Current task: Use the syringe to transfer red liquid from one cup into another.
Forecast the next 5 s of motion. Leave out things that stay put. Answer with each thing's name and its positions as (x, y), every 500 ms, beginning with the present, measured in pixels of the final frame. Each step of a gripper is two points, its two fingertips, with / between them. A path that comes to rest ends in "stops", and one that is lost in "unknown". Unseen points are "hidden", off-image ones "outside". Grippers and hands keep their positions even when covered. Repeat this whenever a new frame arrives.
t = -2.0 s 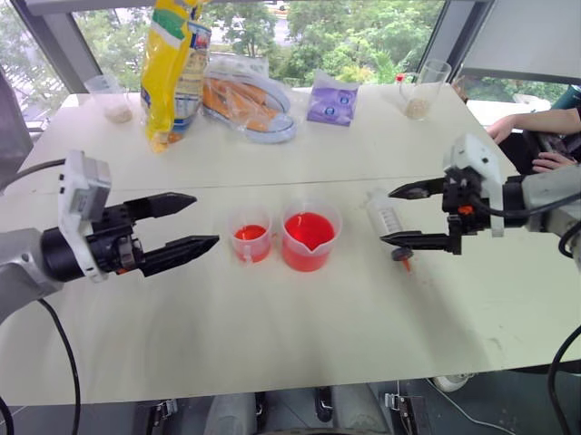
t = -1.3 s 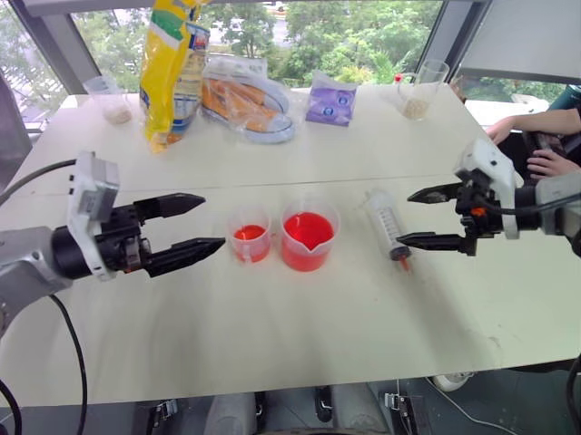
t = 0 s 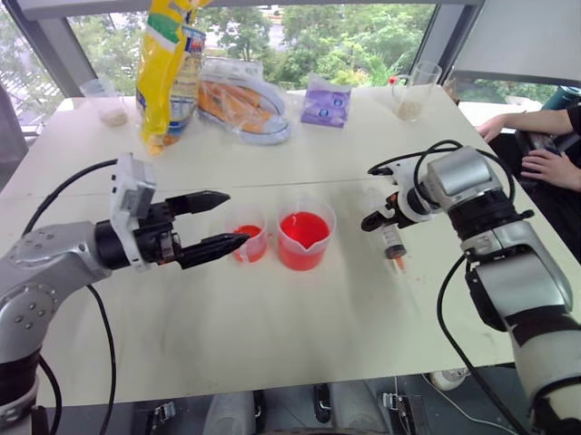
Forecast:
clear plastic syringe: (386, 225) (388, 224) (390, 122) (328, 138) (307, 194) (304, 196) (305, 196) (306, 192) (306, 189) (304, 172) (298, 132)
left gripper: (250, 237)/(231, 197) (248, 230)/(228, 191) (251, 193)/(231, 155) (266, 160)/(251, 122) (294, 164)/(279, 125) (311, 179)/(298, 145) (308, 162)/(305, 156) (310, 156)/(306, 151) (310, 151)/(307, 145) (292, 142)/(285, 131) (247, 127)/(232, 100)
right gripper: (361, 228)/(376, 208) (369, 224)/(375, 209) (370, 115)/(381, 112) (304, 143)/(327, 123) (289, 198)/(310, 180) (284, 200)/(306, 181) (285, 199)/(307, 181) (286, 198)/(308, 180) (287, 199)/(309, 182) (284, 186)/(306, 168) (275, 152)/(301, 131)

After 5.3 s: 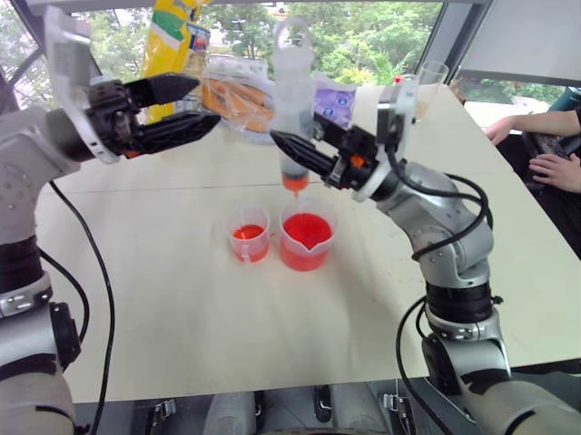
clear plastic syringe: (294, 109) (250, 132) (236, 161) (236, 167) (232, 170) (230, 171) (241, 158) (302, 102) (367, 161) (389, 222) (386, 227)
left gripper: (221, 118)/(200, 82) (213, 95)/(192, 61) (235, 98)/(220, 76) (242, 107)/(236, 99) (238, 114)/(235, 109) (236, 118)/(233, 113) (245, 141)/(220, 111) (233, 162)/(212, 131) (238, 179)/(218, 146) (250, 189)/(229, 154) (249, 201)/(228, 166)
right gripper: (270, 131)/(298, 110) (228, 152)/(253, 129) (217, 179)/(239, 156) (217, 186)/(238, 164) (213, 183)/(234, 161) (210, 183)/(231, 160) (220, 165)/(241, 144) (283, 100)/(298, 90) (349, 155)/(360, 148) (371, 219)/(381, 210) (375, 217)/(386, 211)

